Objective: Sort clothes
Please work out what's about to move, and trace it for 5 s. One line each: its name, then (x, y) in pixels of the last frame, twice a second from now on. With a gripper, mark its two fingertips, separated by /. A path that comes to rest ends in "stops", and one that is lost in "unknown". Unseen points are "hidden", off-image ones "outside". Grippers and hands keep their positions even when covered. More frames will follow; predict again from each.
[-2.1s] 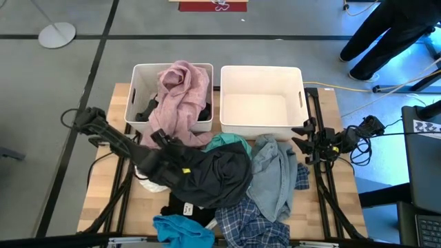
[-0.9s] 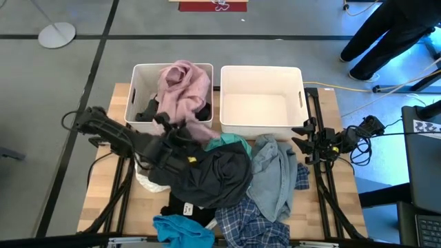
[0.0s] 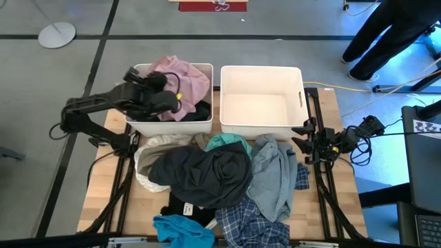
pink garment: (175, 89) (171, 91) (171, 94) stops
robot's left gripper: (156, 73)/(156, 73) (170, 93)/(172, 95) (171, 98)/(177, 102) (165, 97)/(171, 101) (167, 83)/(173, 88) (186, 127)/(189, 135) (206, 146)/(208, 156) (216, 151)/(218, 166) (193, 167)/(194, 182) (195, 175)/(196, 189) (192, 170)/(193, 177)

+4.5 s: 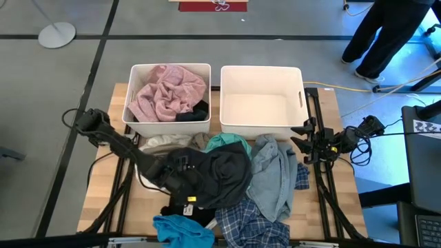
charcoal drawstring shorts: (205, 175) (208, 175) (211, 174) (214, 174) (210, 148) (190, 97) (169, 75) (173, 86) (178, 91) stops
robot's left gripper: (195, 175)/(196, 189) (192, 170)/(193, 177) (200, 174)/(200, 176) (210, 165)/(210, 166) (204, 129)/(204, 130) (173, 63)/(174, 64) (150, 35)/(151, 36) (174, 78)/(175, 79) (178, 99)/(179, 100) (182, 101)/(184, 103) (178, 96)/(184, 102)

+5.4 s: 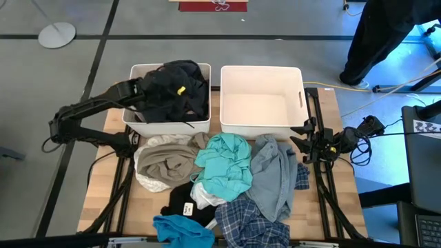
bright blue garment: (184, 233) (184, 233) (184, 233) (184, 233) (184, 233) (184, 233) (184, 233) (186, 232) (188, 231) (192, 207) (186, 146)
robot's left gripper: (176, 84)/(183, 90) (177, 81)/(184, 87) (180, 95)/(186, 100) (187, 86)/(192, 94) (197, 154)/(198, 165) (191, 201)/(190, 213) (185, 227)/(184, 239) (188, 215)/(187, 225) (187, 219)/(187, 219) (191, 197)/(191, 198) (180, 120)/(181, 122)

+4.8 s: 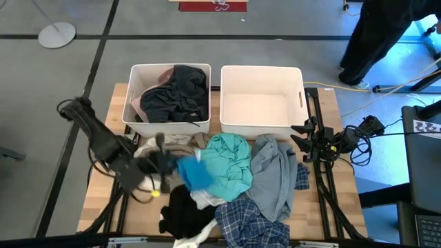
bright blue garment: (194, 173) (174, 106) (176, 94) (184, 100) (189, 105) (190, 106) (188, 106) stops
robot's left gripper: (190, 156)/(190, 158) (163, 77)/(165, 79) (168, 69)/(169, 70) (183, 85)/(184, 86) (188, 103)/(189, 104) (185, 102)/(189, 105) (183, 87)/(189, 92) (191, 110)/(195, 118) (188, 161)/(189, 170) (197, 177)/(198, 187) (204, 186)/(205, 195)

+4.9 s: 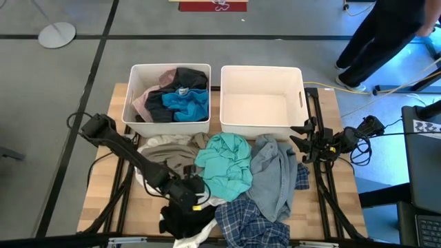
turquoise shorts with white lining: (223, 170) (222, 170) (222, 169) (222, 168) (223, 164) (222, 158) (216, 149) (205, 133) (185, 111) (165, 88) (161, 75)
robot's left gripper: (204, 186)/(204, 195) (210, 178)/(211, 187) (216, 178)/(216, 187) (218, 177)/(218, 178) (221, 165)/(221, 165) (219, 151)/(219, 152) (210, 131)/(211, 132) (192, 102)/(193, 102) (175, 74)/(176, 75) (134, 42)/(135, 43) (126, 24)/(127, 25)

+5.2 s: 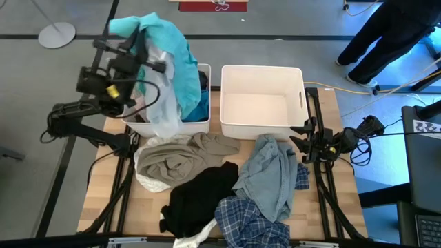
turquoise shorts with white lining: (163, 72) (173, 76) (179, 91) (181, 94) stops
robot's left gripper: (142, 23)/(143, 23) (161, 29)/(161, 29) (181, 75)/(181, 75) (189, 108)/(190, 109) (189, 110)/(190, 111) (187, 104)/(191, 108) (191, 101)/(194, 105) (171, 102)/(176, 105) (171, 113)/(176, 116) (172, 99)/(177, 103) (191, 115)/(193, 121)

